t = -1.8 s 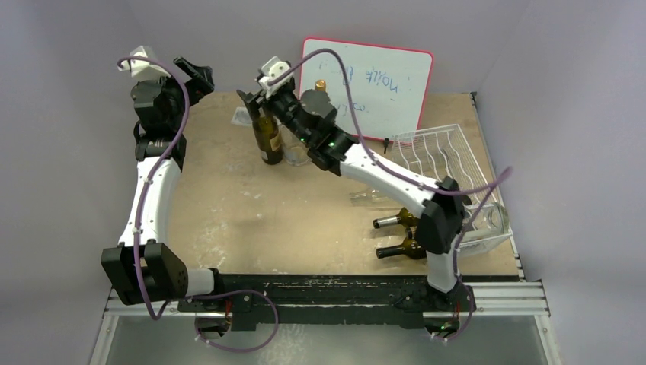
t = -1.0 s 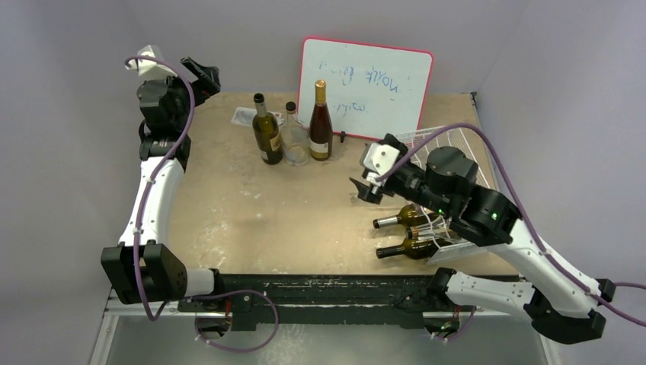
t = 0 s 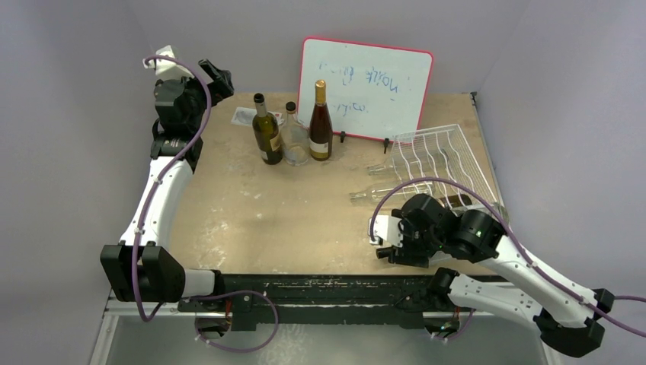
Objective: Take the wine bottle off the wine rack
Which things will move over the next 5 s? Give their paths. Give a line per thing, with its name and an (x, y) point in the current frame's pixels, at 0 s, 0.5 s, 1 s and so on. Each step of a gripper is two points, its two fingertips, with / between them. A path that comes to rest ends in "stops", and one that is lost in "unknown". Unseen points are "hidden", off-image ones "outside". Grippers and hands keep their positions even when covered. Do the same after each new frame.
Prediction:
clear bottle with black cap: (464, 223) (464, 223) (464, 223) (464, 223) (462, 219) (447, 200) hidden hidden (305, 176) (275, 167) (254, 160)
robot's left gripper: (199, 84)/(228, 72) (199, 84)/(228, 72) (199, 84)/(228, 72) (199, 84)/(228, 72) (199, 84)/(228, 72) (199, 84)/(228, 72) (199, 84)/(228, 72) (199, 84)/(228, 72) (194, 84)/(223, 72) (188, 88)/(217, 74) (184, 88)/(212, 73)
robot's right gripper: (406, 255)/(407, 227) (415, 244)/(417, 219) (418, 238)/(418, 218) (420, 231)/(420, 220) (420, 223)/(421, 212) (422, 198)/(426, 187) (401, 177)/(406, 165) (355, 151)/(361, 140) (297, 158)/(302, 148) (256, 151)/(261, 142) (233, 138)/(239, 130)

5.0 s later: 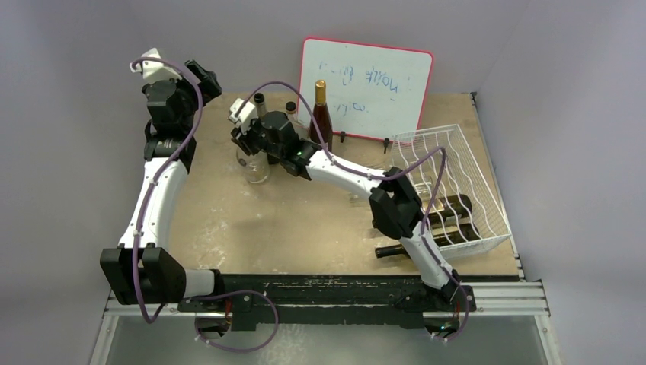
clear bottle with black cap: (252, 159) (243, 149) (242, 143) stops
robot's right gripper: (232, 137)/(238, 129) (222, 126)/(228, 119) (220, 122)/(227, 115) (212, 115)/(226, 99) (203, 107)/(223, 81) (261, 145)/(280, 112) (316, 184)/(332, 150) (340, 206)/(346, 179) (354, 209)/(356, 188) (362, 209)/(362, 188) (359, 201)/(358, 183)

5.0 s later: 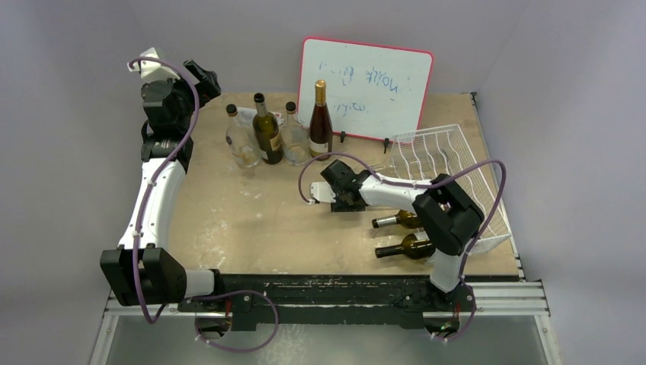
slim clear uncapped bottle: (397, 192) (395, 191) (387, 188) (368, 188) (336, 180) (292, 175) (255, 165) (238, 160) stops
robot's right gripper: (359, 201)/(358, 183) (357, 198)/(356, 191) (350, 195)/(350, 188) (332, 197)/(332, 189) (300, 175)/(302, 166) (256, 162)/(258, 153) (226, 148)/(230, 139) (214, 143)/(218, 135) (213, 146)/(217, 138) (214, 149)/(218, 141) (210, 148)/(222, 125)

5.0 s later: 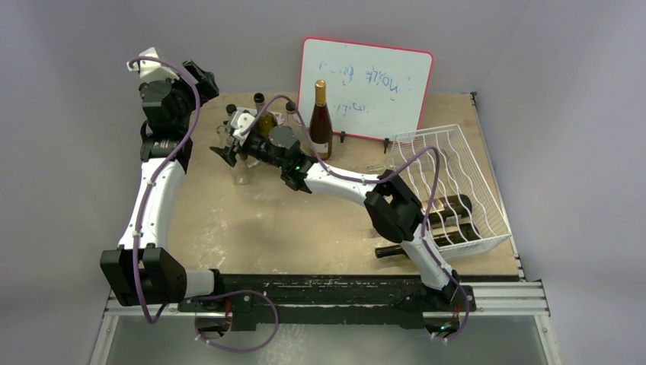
robot's right gripper: (210, 147)/(222, 124) (237, 143)/(253, 111) (305, 181)/(318, 145) (353, 224)/(355, 193) (378, 246)/(376, 216) (382, 235)/(381, 208) (384, 226)/(384, 201) (386, 225)/(386, 202) (386, 226)/(386, 207) (386, 223)/(385, 212) (385, 217)/(384, 209)

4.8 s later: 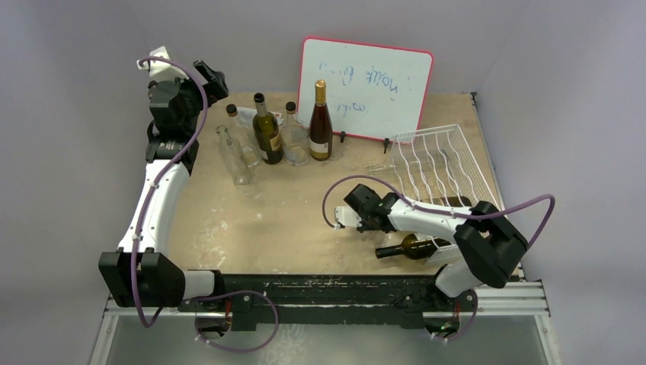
green wine bottle with silver neck: (427, 213) (421, 212) (410, 214) (396, 216) (376, 211) (353, 200) hidden hidden (275, 167) (262, 154) (257, 158)
robot's left gripper: (191, 85)/(221, 73) (193, 85)/(223, 73) (193, 85)/(223, 73) (192, 84)/(222, 72) (184, 95)/(216, 82) (185, 107)/(217, 93) (195, 102)/(226, 89) (196, 81)/(228, 71) (191, 89)/(223, 79) (183, 92)/(216, 80) (183, 91)/(216, 80)
robot's right gripper: (385, 219)/(385, 210) (381, 216)/(380, 208) (371, 219)/(370, 211) (355, 219)/(355, 211) (338, 209)/(339, 200) (319, 190)/(322, 181) (310, 188)/(313, 179) (291, 178)/(294, 168) (251, 154)/(256, 145) (245, 135)/(251, 128) (240, 132)/(246, 126)

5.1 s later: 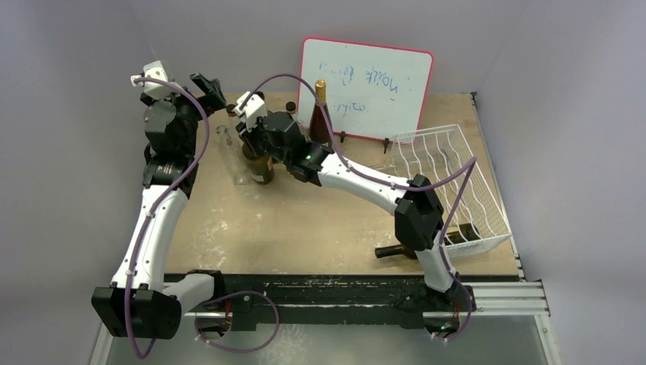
green wine bottle with black neck: (431, 243) (431, 243) (431, 243) (431, 243) (431, 243) (431, 243) (431, 243) (431, 243) (430, 243) (417, 241) (408, 240)
robot's right gripper: (240, 134)/(247, 128) (242, 134)/(248, 128) (232, 129)/(249, 115) (254, 140)/(276, 115) (320, 195)/(330, 161) (375, 258)/(370, 230) (387, 266)/(381, 240) (388, 262)/(383, 238) (386, 259)/(383, 244) (374, 253)/(372, 244) (357, 252)/(355, 244)

